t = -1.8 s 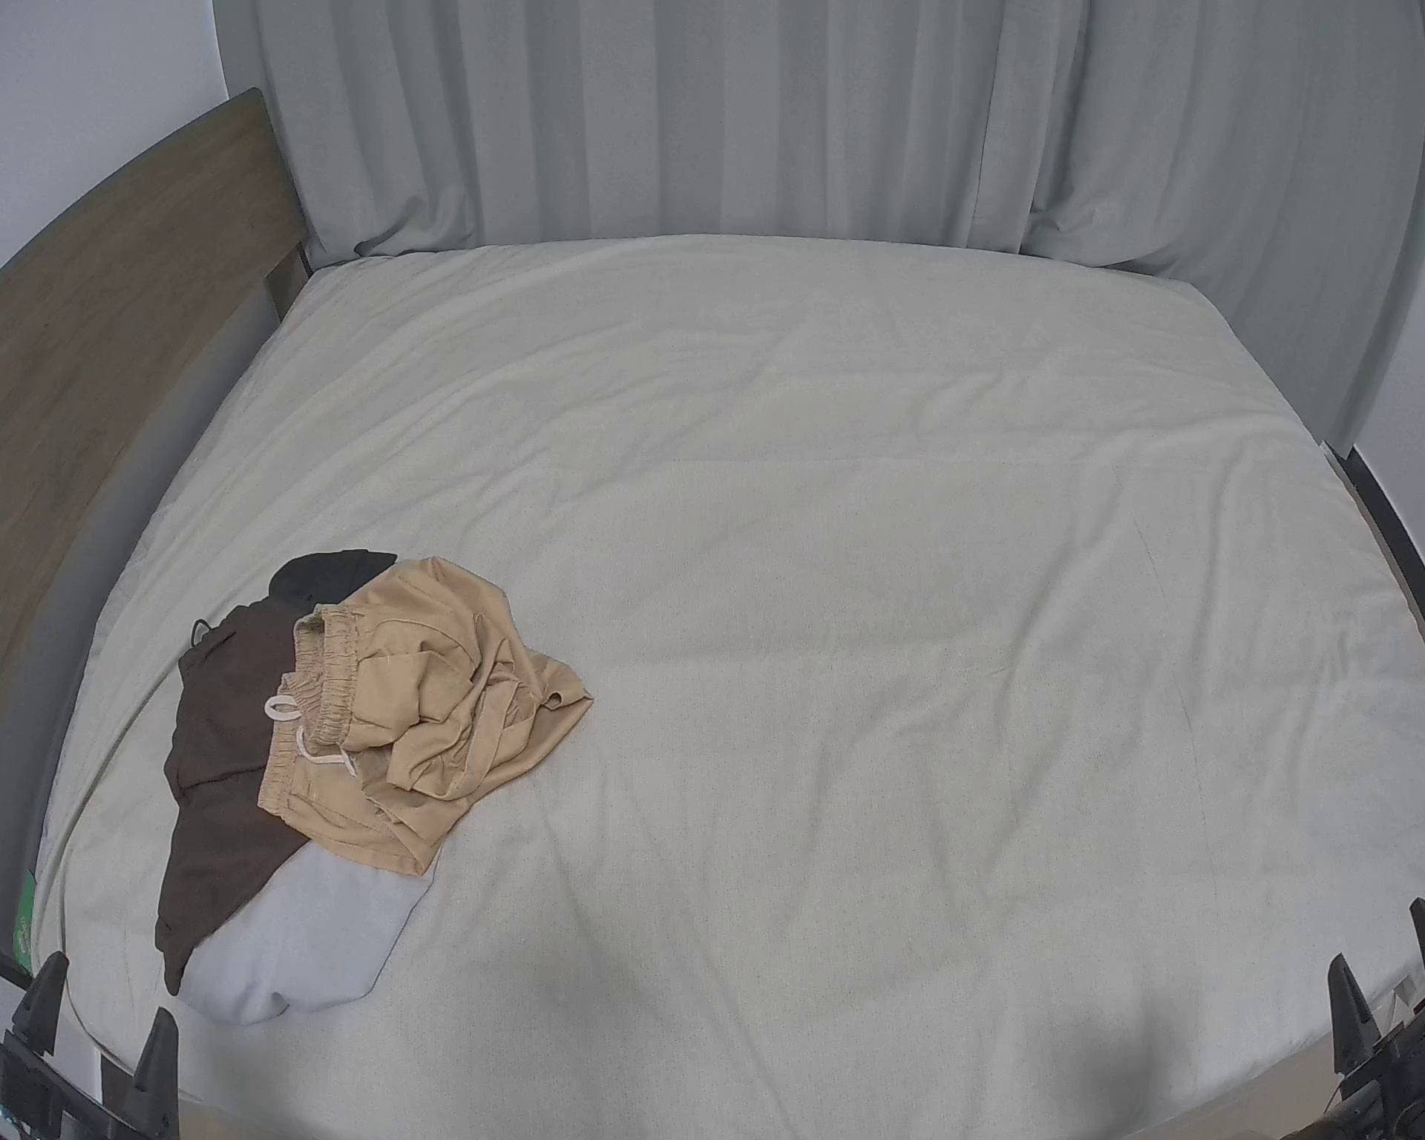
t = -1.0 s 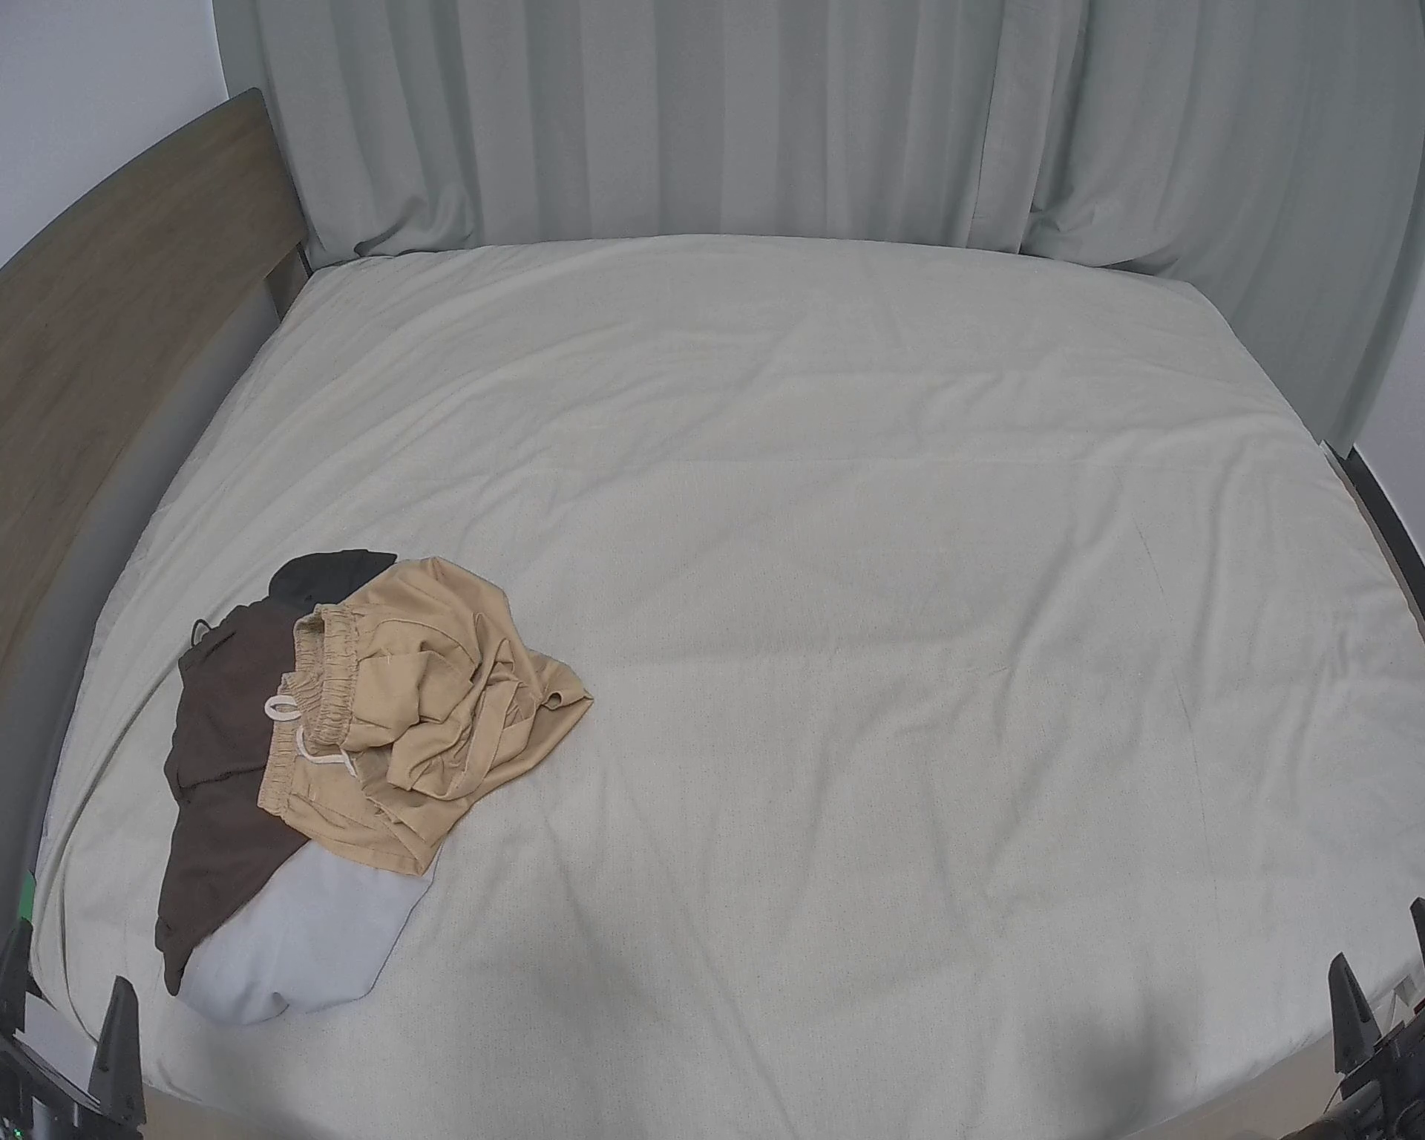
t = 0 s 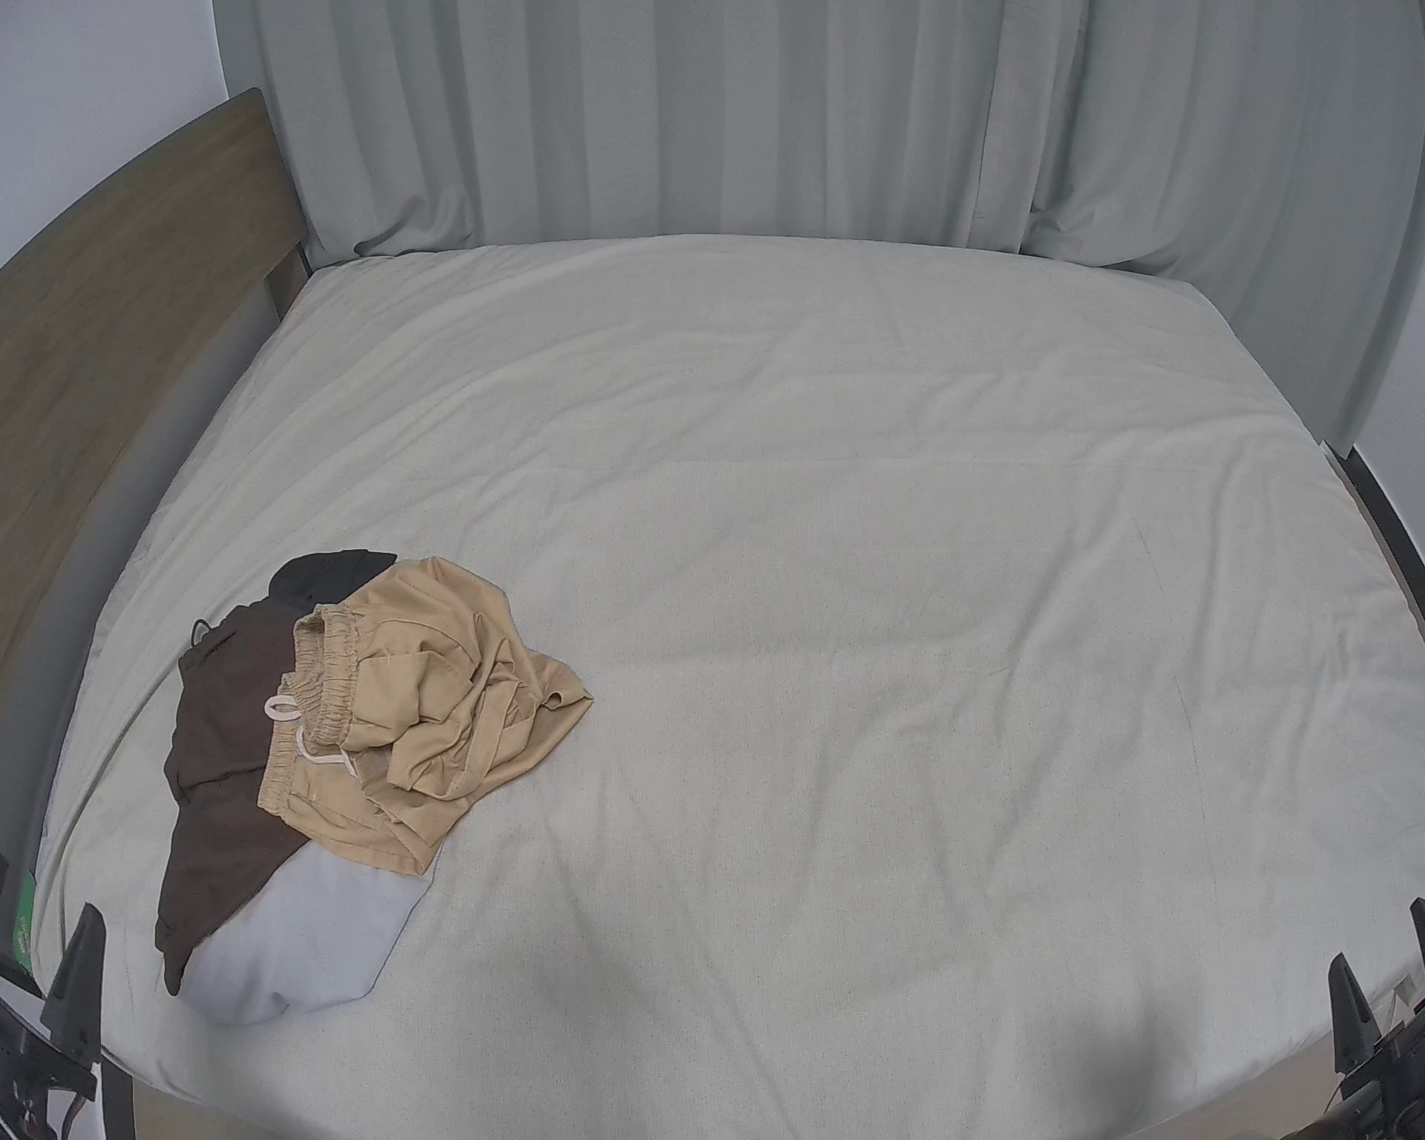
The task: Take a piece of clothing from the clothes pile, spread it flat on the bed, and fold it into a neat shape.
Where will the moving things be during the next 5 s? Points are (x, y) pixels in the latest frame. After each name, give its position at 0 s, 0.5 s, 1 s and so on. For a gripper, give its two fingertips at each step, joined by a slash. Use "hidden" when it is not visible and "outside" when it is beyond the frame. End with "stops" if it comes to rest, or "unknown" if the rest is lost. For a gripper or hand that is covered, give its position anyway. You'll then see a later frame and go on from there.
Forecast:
robot's left gripper: (7, 859)/(95, 910) (23, 808)/(100, 847) (73, 747)/(143, 759) (138, 709)/(213, 709) (182, 689)/(258, 686) (215, 679)/(285, 674) (246, 655)/(313, 643) (284, 649)/(349, 633) (302, 649)/(366, 631) (323, 664)/(386, 647) (345, 667)/(409, 651)

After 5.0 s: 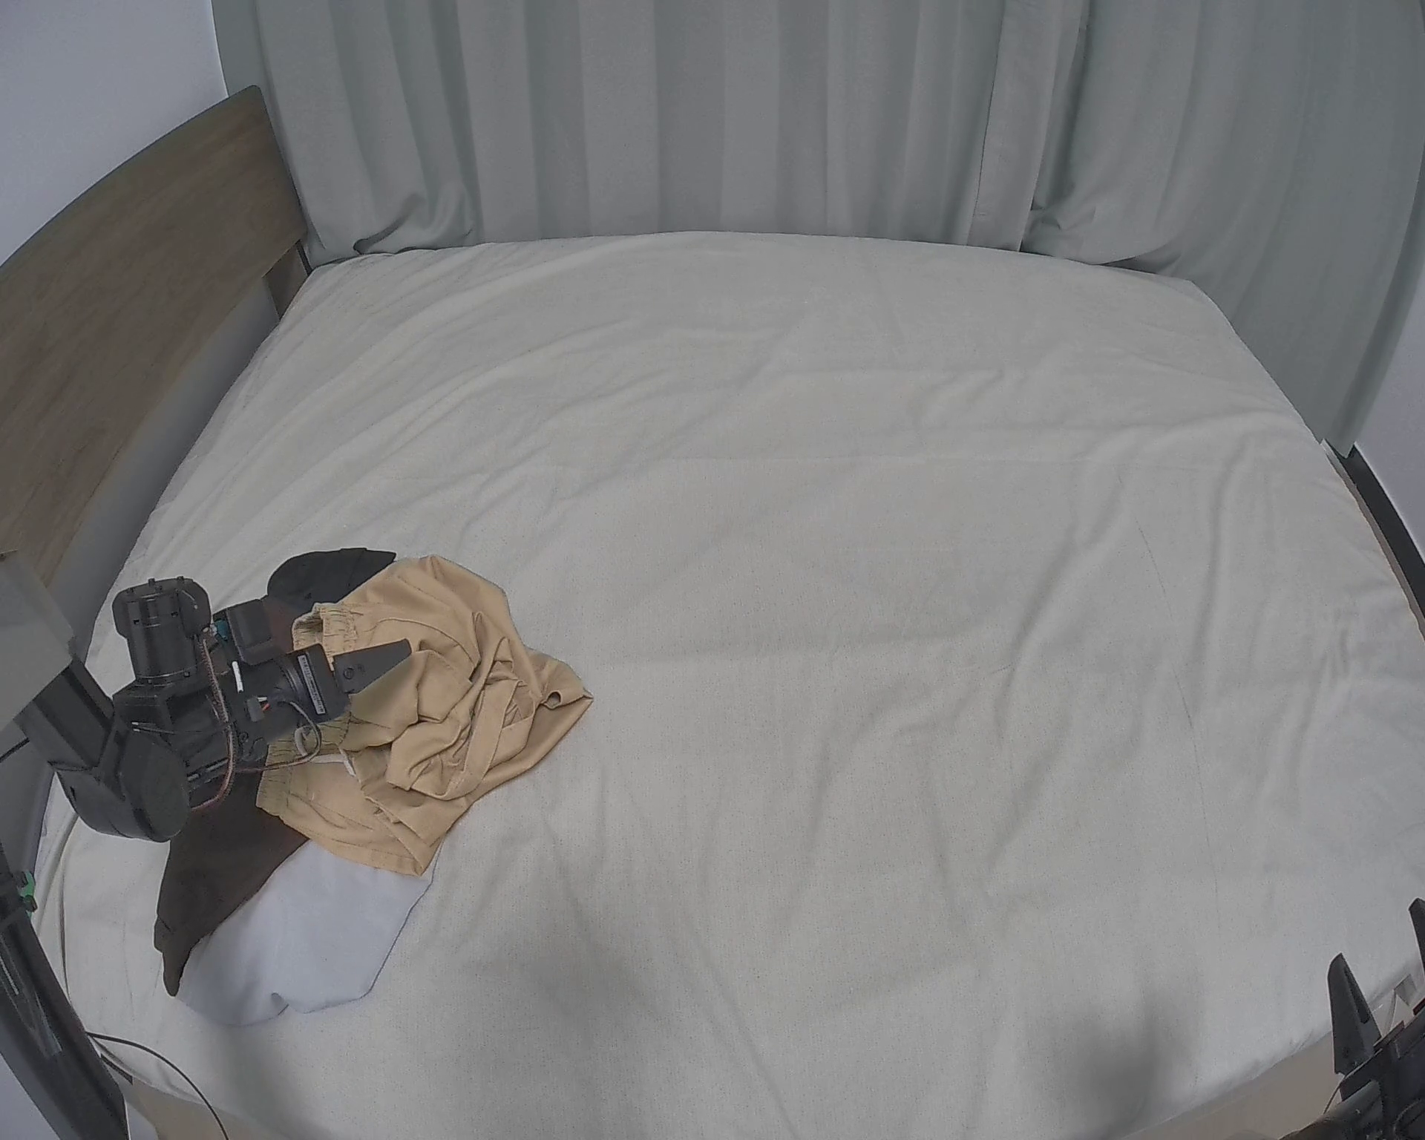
robot's left gripper: (345, 667)/(409, 651) (370, 663)/(387, 658) (375, 658)/(381, 656) (355, 660)/(415, 640) (382, 646)/(387, 645) (375, 637)/(378, 636) (374, 630)/(377, 630) (382, 628)/(385, 628) (379, 618)/(382, 617) (366, 584)/(369, 580) (338, 554)/(339, 549)

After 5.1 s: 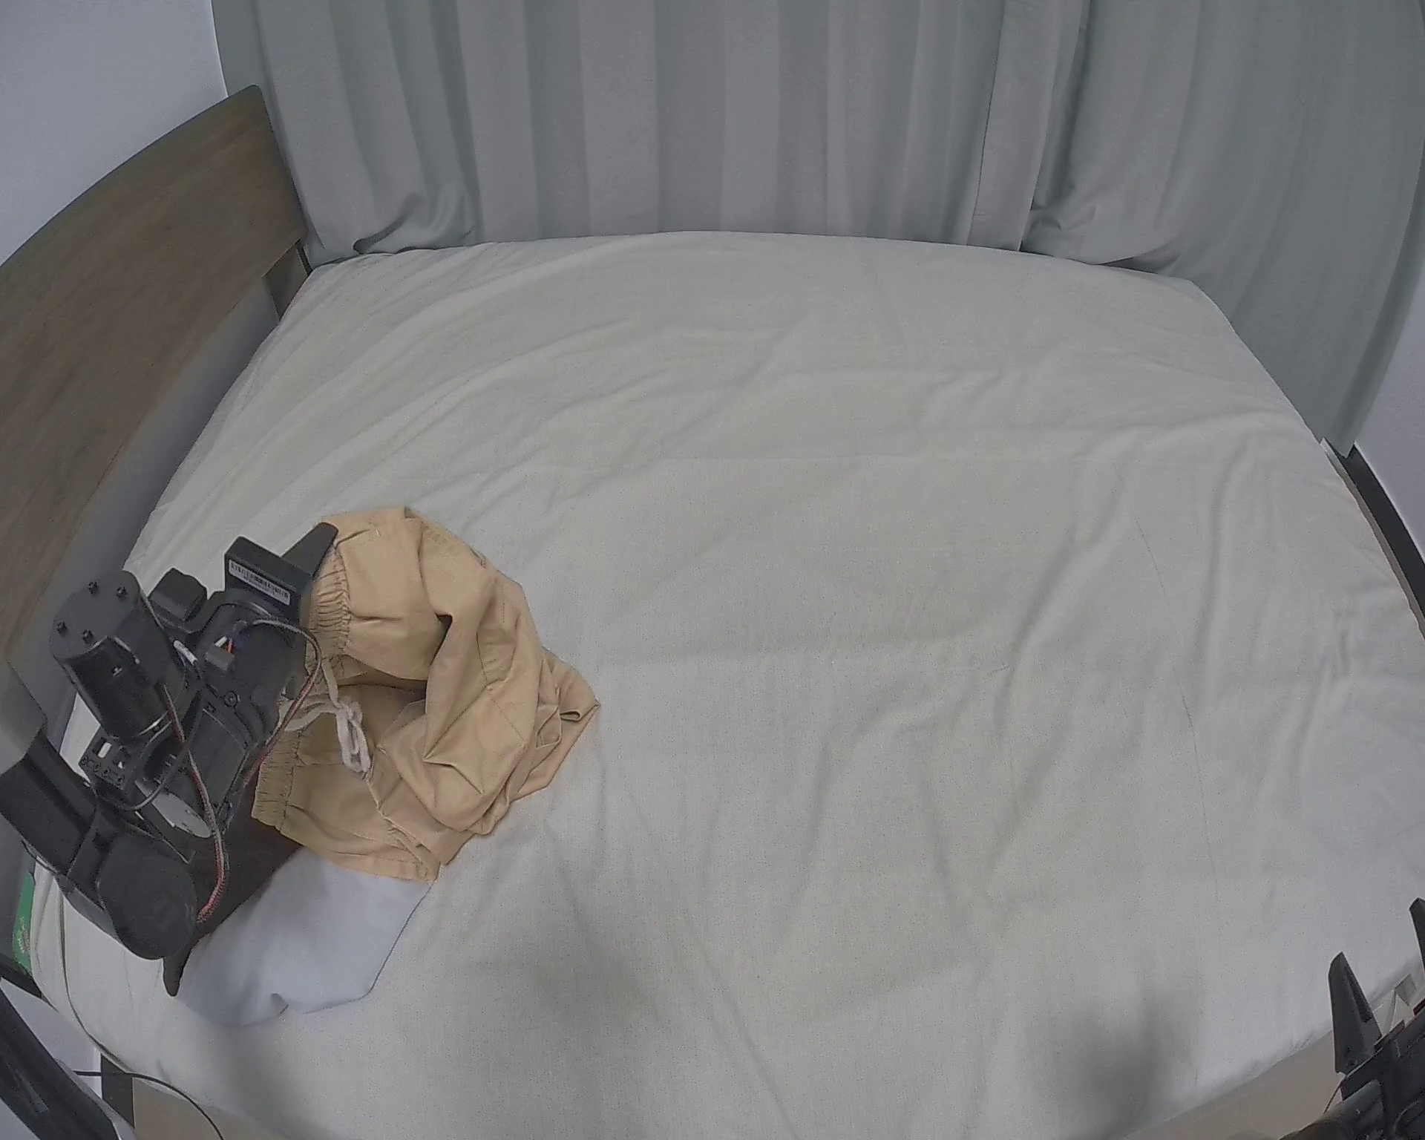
tan drawstring shorts: (414, 692) (416, 677) (459, 666) (494, 664) (517, 676) (552, 707) (639, 741) (920, 741) (1144, 738) (858, 801) (830, 821)
robot's left gripper: (332, 542)/(333, 536) (337, 491)/(338, 485) (365, 442)/(366, 434) (320, 250)/(318, 239) (365, 399)/(364, 389) (417, 473)/(417, 465) (671, 575)/(674, 567) (1220, 468)/(1226, 458) (1028, 431)/(1033, 422) (747, 603)/(752, 601) (569, 701)/(574, 702)

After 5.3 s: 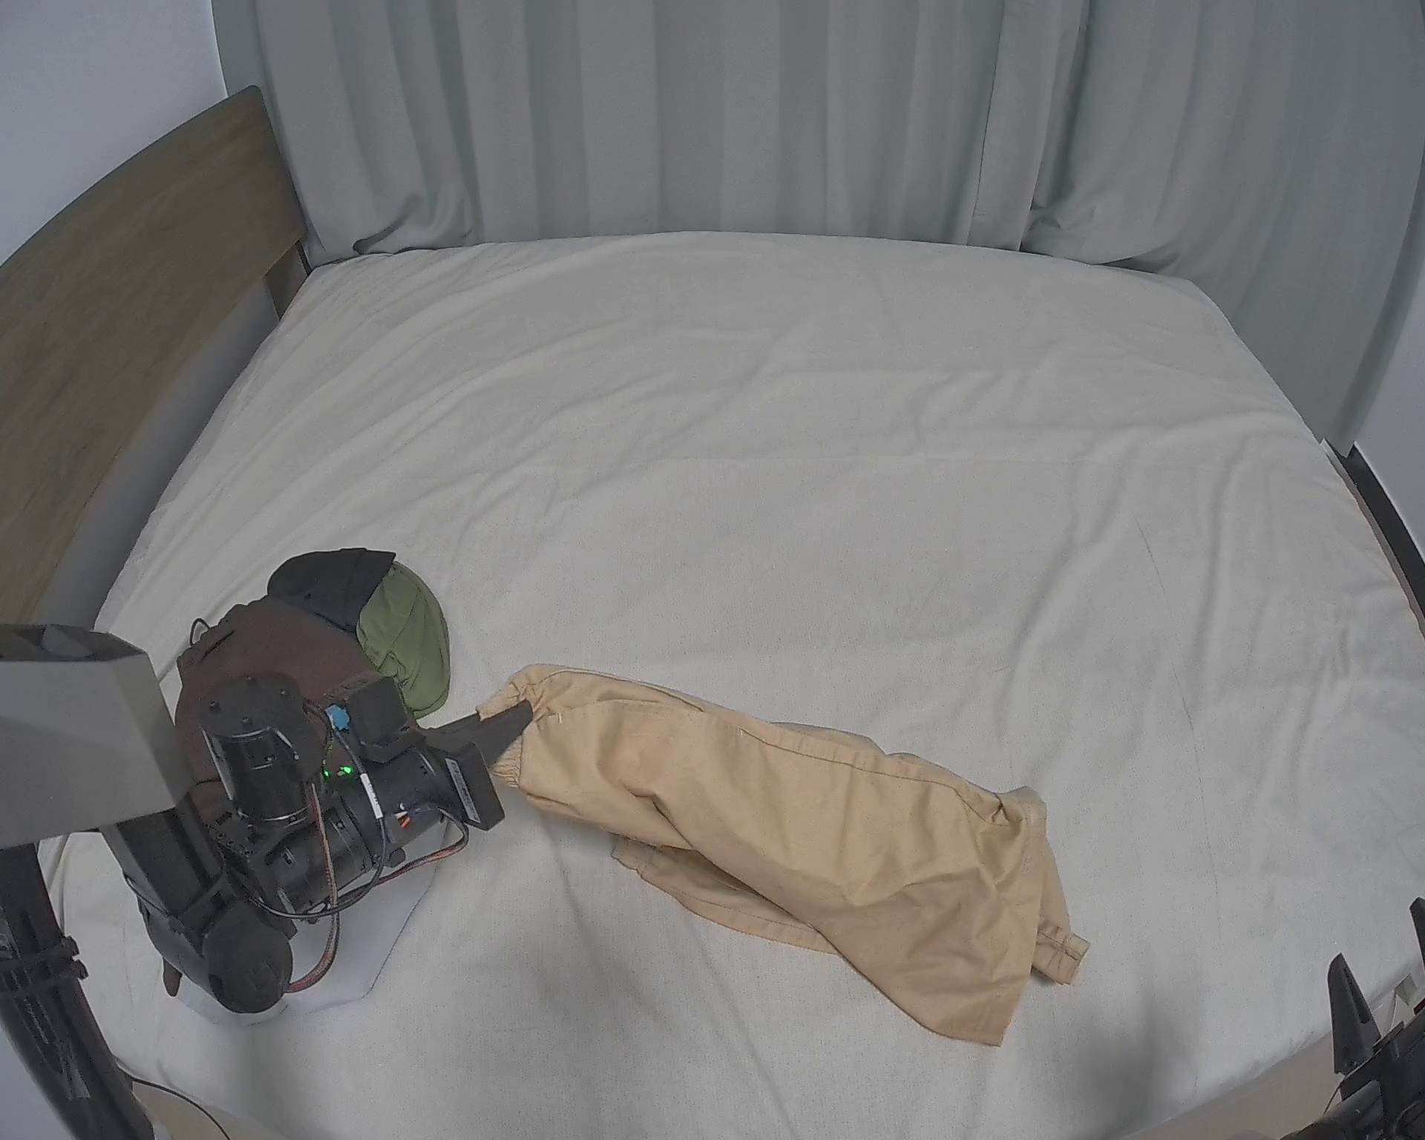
robot's left gripper: (521, 710)/(526, 711) (520, 732)/(525, 733) (526, 750)/(532, 752) (525, 753)/(530, 754) (526, 751)/(531, 752) (525, 742)/(530, 744) (526, 741)/(531, 742) (527, 738)/(532, 739) (524, 740)/(529, 742) (514, 740)/(519, 741) (494, 747)/(499, 748)
robot's right gripper: (1339, 956)/(1415, 902) (1339, 957)/(1415, 902) (1339, 956)/(1415, 902) (1341, 955)/(1416, 901) outside (1377, 798)/outside (1338, 777)/(1392, 717) (1274, 796)/(1319, 712) (1245, 758)/(1276, 722) (1190, 735)/(1225, 718) (1102, 762)/(1145, 758)

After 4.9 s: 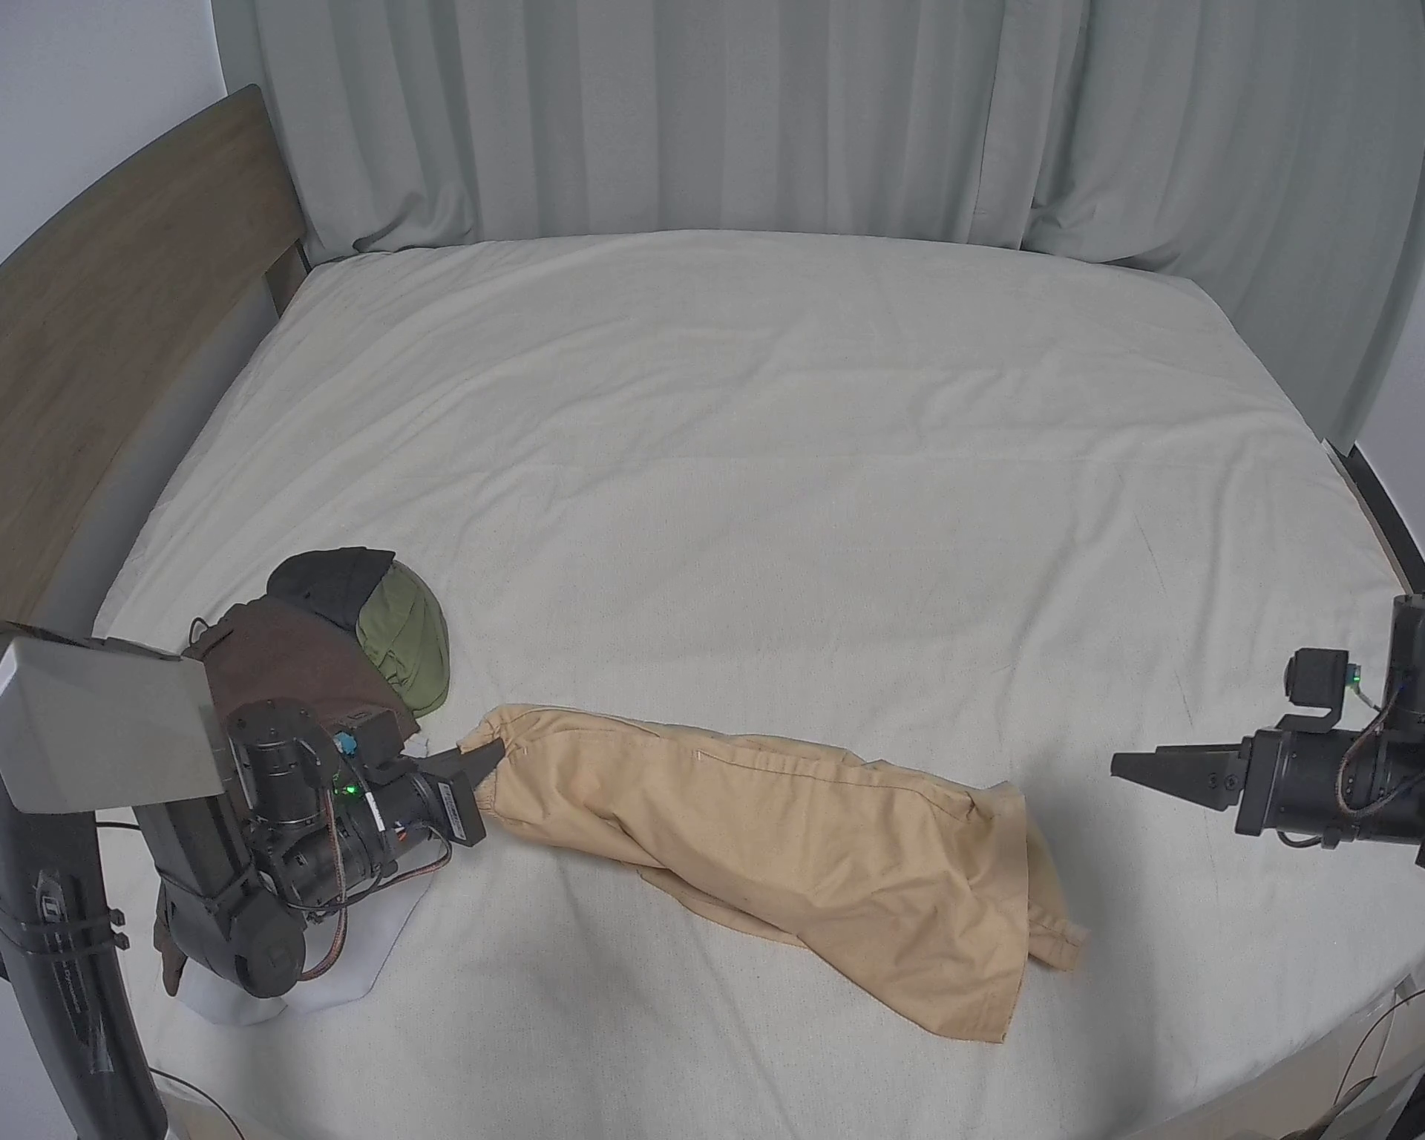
robot's right gripper: (1117, 758)/(1159, 749) (1064, 766)/(1108, 773) (1031, 769)/(1077, 783) (1006, 782)/(1053, 799) (980, 794)/(1027, 811) (971, 793)/(1011, 806) (968, 820)/(1004, 826) (981, 819)/(983, 819) (1050, 827)/(1050, 827) (1033, 829)/(1035, 828) (973, 826)/(999, 820)

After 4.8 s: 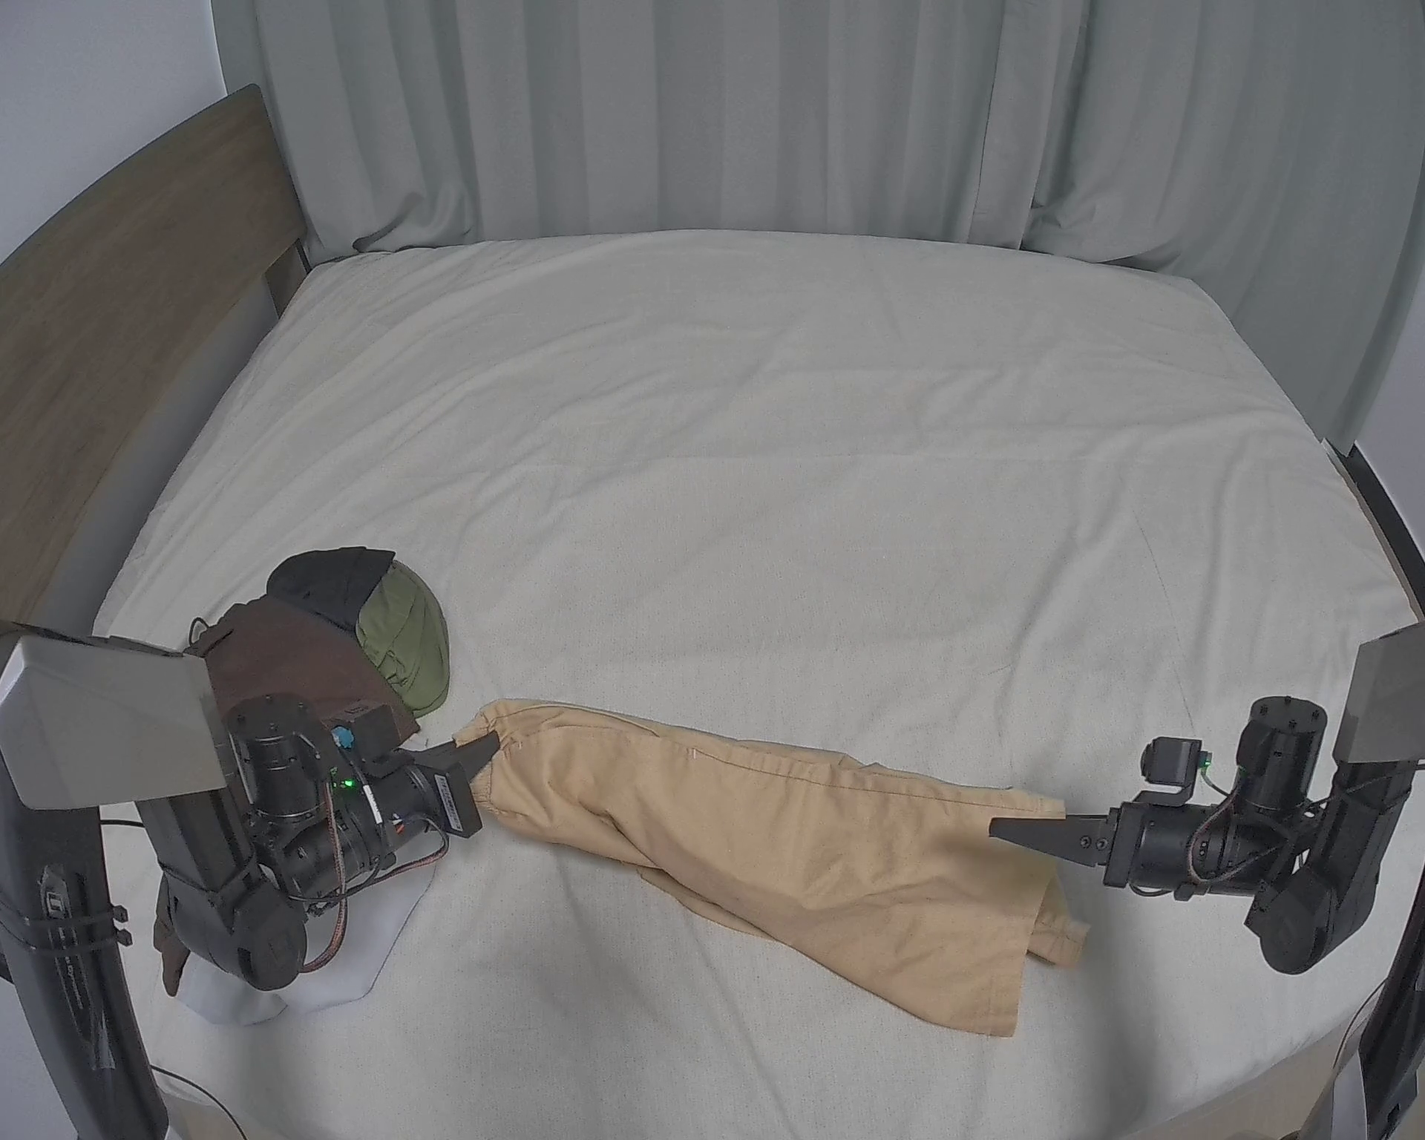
tan drawstring shorts: (799, 846) (799, 846) (799, 845) (799, 842) (799, 810) (793, 786) (778, 765) (759, 750) (748, 740) (744, 731) (741, 726)
robot's left gripper: (492, 740)/(497, 741) (492, 740)/(497, 741) (492, 740)/(497, 741) (492, 733)/(497, 734) (488, 666)/(492, 667) (481, 640)/(486, 640) (466, 599)/(471, 599) (454, 578)/(459, 578) (432, 560)/(436, 560) (427, 553)/(431, 553) (440, 554)/(444, 554)
robot's right gripper: (993, 823)/(1015, 817) (969, 812)/(995, 806) (975, 798)/(990, 794) (983, 791)/(985, 791) (995, 735)/(996, 735) (1000, 708)/(1001, 707) (1009, 678)/(1010, 677) (1006, 669)/(1007, 668) (1008, 659)/(1009, 657) (1009, 650)/(1010, 649) (1016, 605)/(1018, 604)

